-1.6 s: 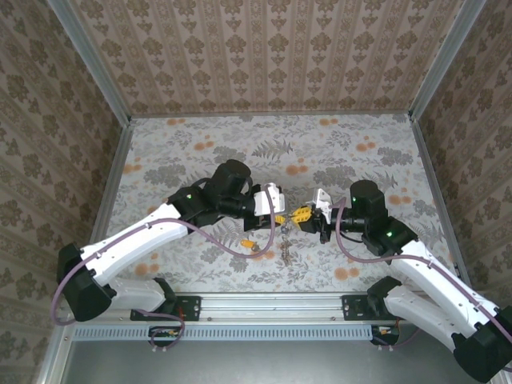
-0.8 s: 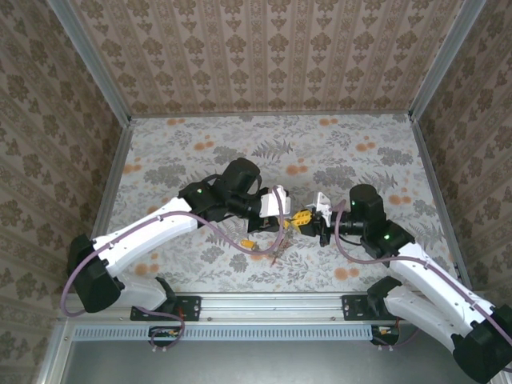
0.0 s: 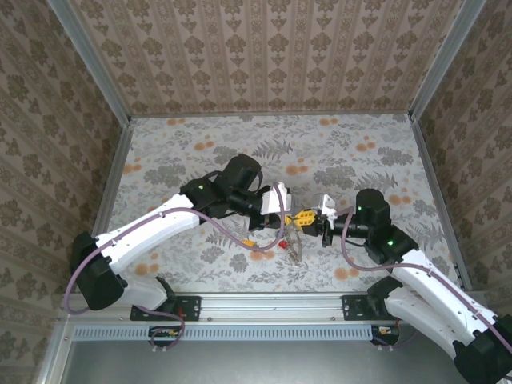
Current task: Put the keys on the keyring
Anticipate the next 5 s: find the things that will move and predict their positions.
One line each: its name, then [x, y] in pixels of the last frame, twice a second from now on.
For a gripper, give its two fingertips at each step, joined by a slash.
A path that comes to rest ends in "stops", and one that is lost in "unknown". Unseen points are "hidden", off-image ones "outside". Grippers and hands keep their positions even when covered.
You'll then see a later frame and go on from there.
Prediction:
robot's left gripper: [290, 219]/[290, 222] [292, 220]/[292, 220] [290, 218]/[290, 218] [292, 222]/[292, 222] [292, 221]/[292, 222] [278, 212]/[277, 224] [285, 206]/[285, 218] [289, 216]/[288, 223] stops

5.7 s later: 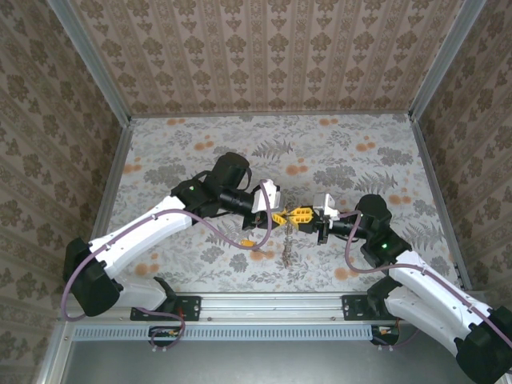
large metal keyring with tagged keys: [287, 238] [286, 238] [287, 236] [289, 234] [279, 231] [239, 208] [231, 244] stops
robot's left gripper: [286, 218]/[286, 223] [286, 217]/[286, 223] [287, 215]/[287, 220] [288, 215]/[288, 215] [279, 211]/[279, 211] [232, 189]/[232, 190] [217, 227]/[217, 227] [218, 234]/[218, 234] [213, 232]/[213, 232] stops
robot's right gripper: [289, 216]/[289, 216] [289, 217]/[289, 216] [290, 215]/[290, 215] [291, 214]/[291, 214] [293, 218]/[297, 205] [288, 224]/[294, 208] [278, 253]/[276, 240] [262, 246]/[259, 236] [256, 246]/[253, 238] [258, 248]/[256, 243] [255, 244]/[254, 239]

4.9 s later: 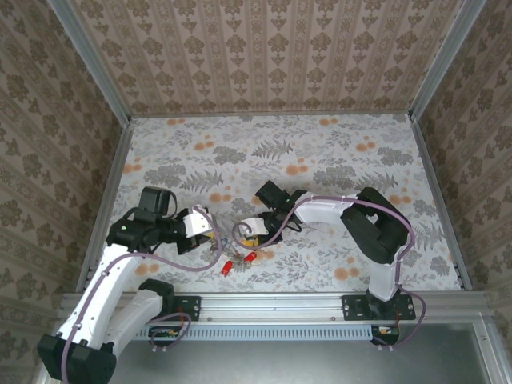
large metal keyring with tagged keys: [229, 246] [229, 246] [229, 246] [237, 241] [250, 234] [255, 234] [258, 235] stops
key with yellow tag: [250, 245] [250, 245] [249, 250] [254, 220] [258, 219] [259, 217] [261, 214] [264, 212] stops
robot's left gripper: [213, 232]/[213, 233] [214, 233]/[214, 233] [214, 233]/[214, 233] [229, 224]/[229, 224] [247, 216]/[247, 216] [254, 213]/[254, 213] [256, 214]/[256, 214] stops
robot's right gripper: [255, 244]/[254, 239] [258, 246]/[256, 242] [257, 245]/[257, 244] [253, 219]/[253, 219] [259, 221]/[260, 220] [256, 219]/[256, 219] [263, 215]/[263, 215] [264, 214]/[264, 214] [266, 209]/[266, 209] stops

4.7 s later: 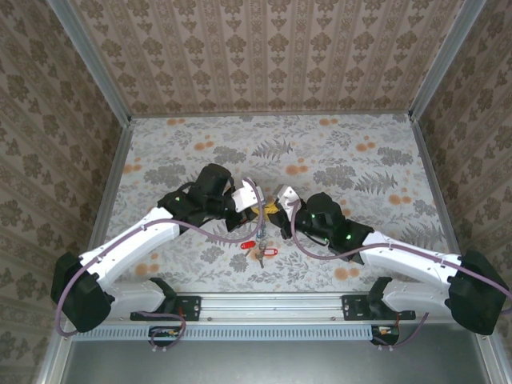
large metal keyring with tagged keys: [262, 234] [262, 234] [261, 235] [261, 235] [261, 235] [261, 234] [264, 232] [269, 234] [272, 236] stops
key with yellow tag: [266, 208] [267, 211] [266, 212] [266, 212] [266, 212] [267, 211] [268, 213] [269, 217] [272, 219] [273, 221] [276, 223]
robot's left gripper: [258, 212]/[258, 213] [258, 212]/[258, 212] [259, 213]/[259, 213] [259, 213]/[260, 213] [260, 213]/[260, 214] [259, 212]/[259, 212] [261, 211]/[261, 212] [265, 216]/[265, 217] [268, 219]/[268, 219] [270, 216]/[270, 217] [272, 217]/[272, 217]
robot's right gripper: [266, 209]/[266, 209] [267, 213]/[267, 212] [264, 213]/[265, 213] [265, 213]/[265, 212] [265, 212]/[265, 212] [267, 210]/[267, 209] [272, 211]/[277, 206] [276, 219]/[278, 211] [274, 219]/[274, 217] [277, 221]/[277, 218] [279, 224]/[280, 216]

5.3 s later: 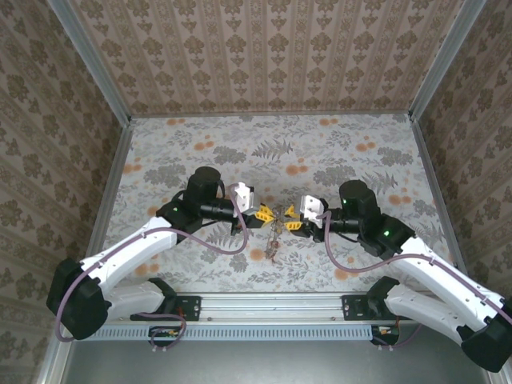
robot's left gripper: [273, 218]/[273, 219] [273, 219]/[273, 219] [274, 218]/[274, 219] [273, 212]/[273, 220] [277, 219]/[276, 227] [279, 221]/[279, 225] [281, 221]/[280, 227] [279, 223]/[279, 223] [275, 217]/[275, 218] stops

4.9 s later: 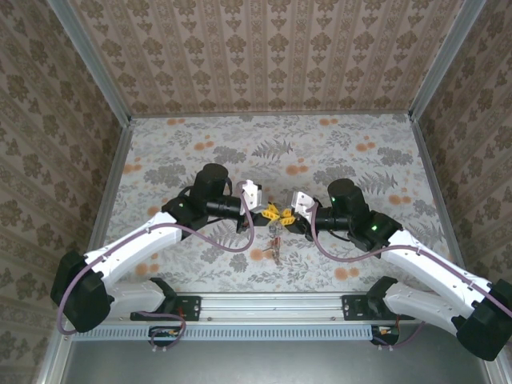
robot's left gripper: [279, 217]/[279, 217] [274, 221]/[274, 224] [273, 222]/[273, 225] [275, 226]/[275, 231] [275, 227]/[275, 227] [273, 223]/[273, 223] [273, 223]/[273, 224] [273, 225]/[273, 225] [273, 224]/[273, 225] [273, 220]/[273, 220] [273, 220]/[273, 220]
robot's right gripper: [280, 220]/[281, 217] [282, 224]/[282, 223] [283, 224]/[283, 224] [283, 224]/[283, 224] [283, 222]/[283, 222] [286, 224]/[287, 218] [285, 224]/[287, 216] [282, 231]/[284, 218] [281, 238]/[283, 223] [278, 232]/[281, 220] [282, 221]/[283, 217]

